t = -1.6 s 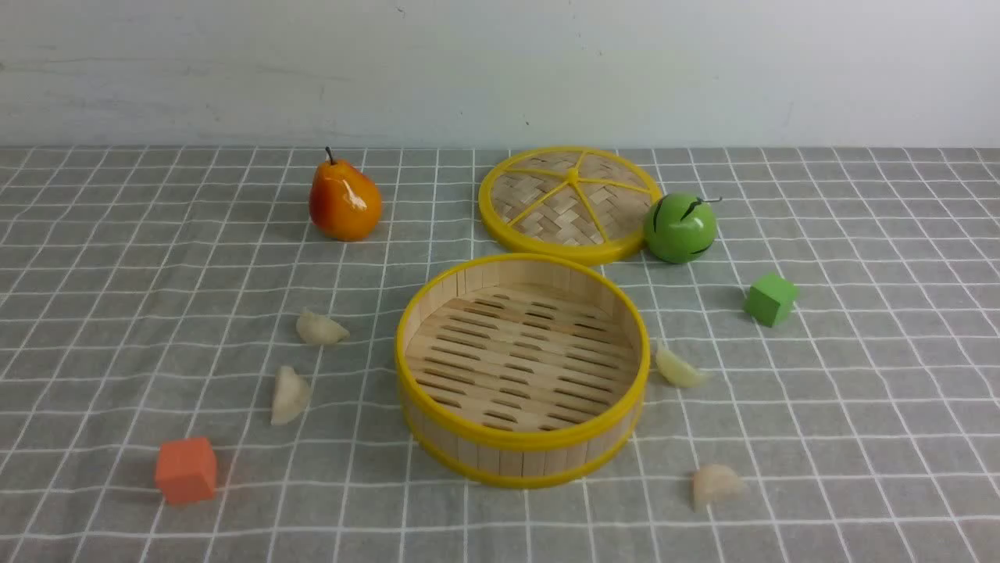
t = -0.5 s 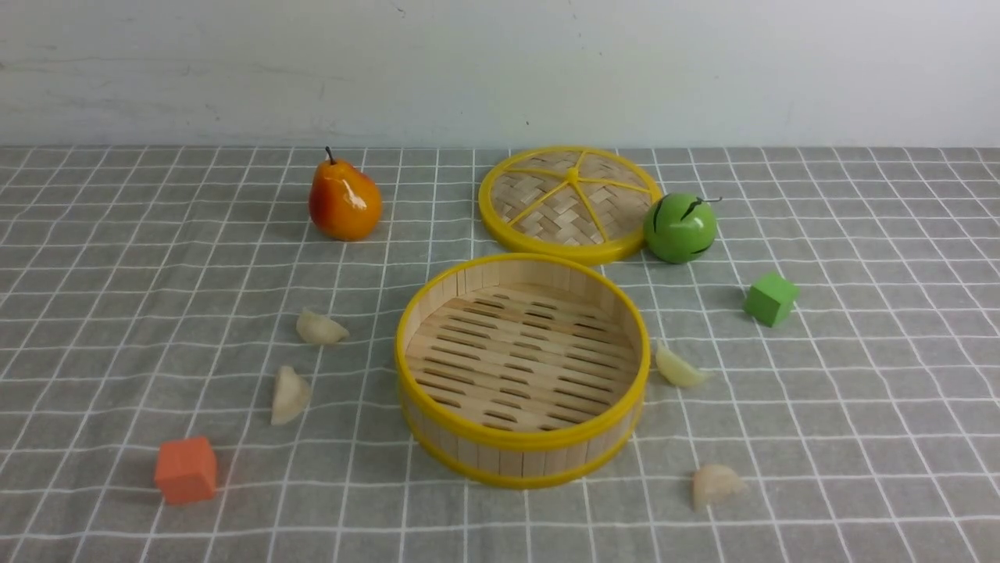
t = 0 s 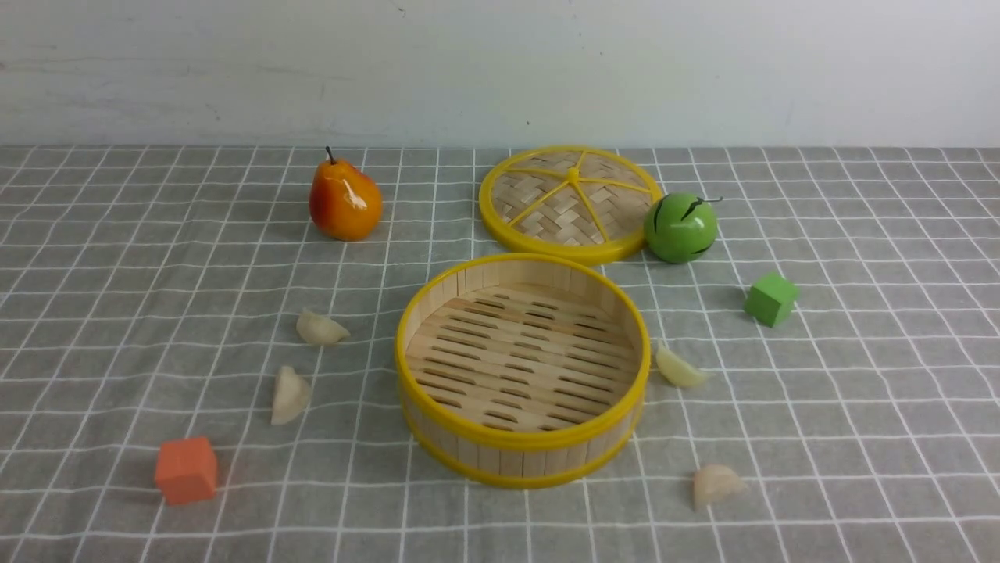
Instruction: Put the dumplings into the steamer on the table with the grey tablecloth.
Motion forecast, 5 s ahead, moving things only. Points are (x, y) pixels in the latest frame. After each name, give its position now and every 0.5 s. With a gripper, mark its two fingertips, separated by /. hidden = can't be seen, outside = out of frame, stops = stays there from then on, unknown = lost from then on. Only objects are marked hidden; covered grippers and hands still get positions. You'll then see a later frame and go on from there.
white dumpling: (289, 396) (289, 396) (289, 396) (289, 395) (291, 390) (292, 385) (325, 328) hidden (505, 321) stops
robot's left gripper: outside outside outside (171, 340)/(172, 340) (246, 379)/(301, 379) (284, 400)/(309, 402) (412, 292)/(438, 294) (497, 333)/(520, 334) (443, 252)/(497, 258) (322, 298)/(372, 291) (309, 338)/(349, 331)
robot's right gripper: outside outside outside (903, 460)/(906, 460) (873, 496)/(875, 495) (861, 494)/(864, 493) (854, 479)/(859, 477) (837, 469)/(844, 467) stops

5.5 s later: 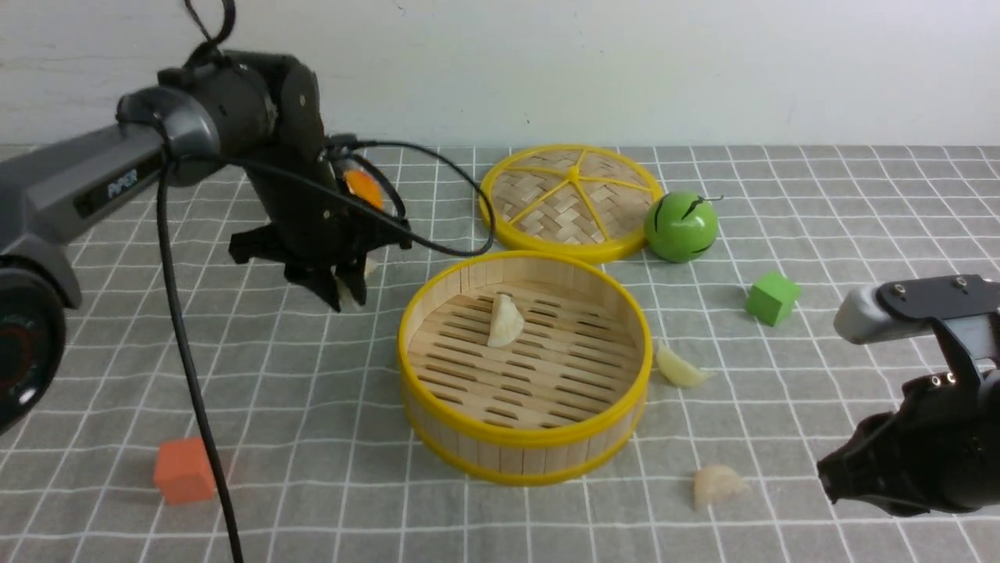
white dumpling: (355, 272) (564, 306) (566, 334) (572, 327) (572, 327) (572, 327) (572, 327) hidden hidden (572, 327) (572, 327)
pale green dumpling: (680, 369) (680, 369) (680, 369) (680, 369) (680, 370) (696, 358) (734, 322) (512, 371) (505, 377) stops
robot's left gripper: (349, 296)/(369, 294) (558, 331)/(578, 332) (556, 348)/(605, 347) (524, 167)/(568, 170) (323, 16)/(324, 16) (105, 483)/(105, 483) outside outside outside stops
robot's right gripper: (822, 477)/(831, 475) (806, 486)/(816, 484) (807, 492)/(819, 490) (761, 338)/(801, 329) (689, 366)/(717, 350) (666, 380)/(691, 367) (708, 330)/(735, 320) (498, 371)/(525, 362) (483, 365)/(536, 352) (745, 402)/(792, 370) (701, 495)/(739, 457)

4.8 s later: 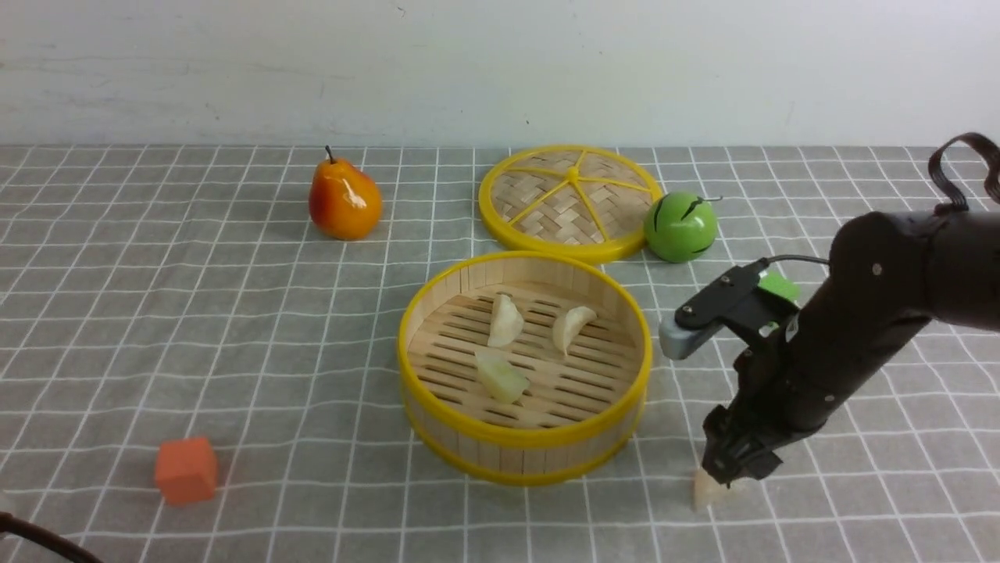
pinkish dumpling: (717, 485) hidden (694, 488) (666, 422) (638, 357) (574, 316) (552, 365) (545, 382) stops
robot's right gripper: (710, 472)/(748, 433) (702, 508)/(725, 483) (734, 459)/(734, 459) (689, 494)/(712, 465) (711, 487)/(721, 473) (552, 338)/(565, 328) (556, 382)/(586, 352) (967, 97)/(968, 96) outside outside outside

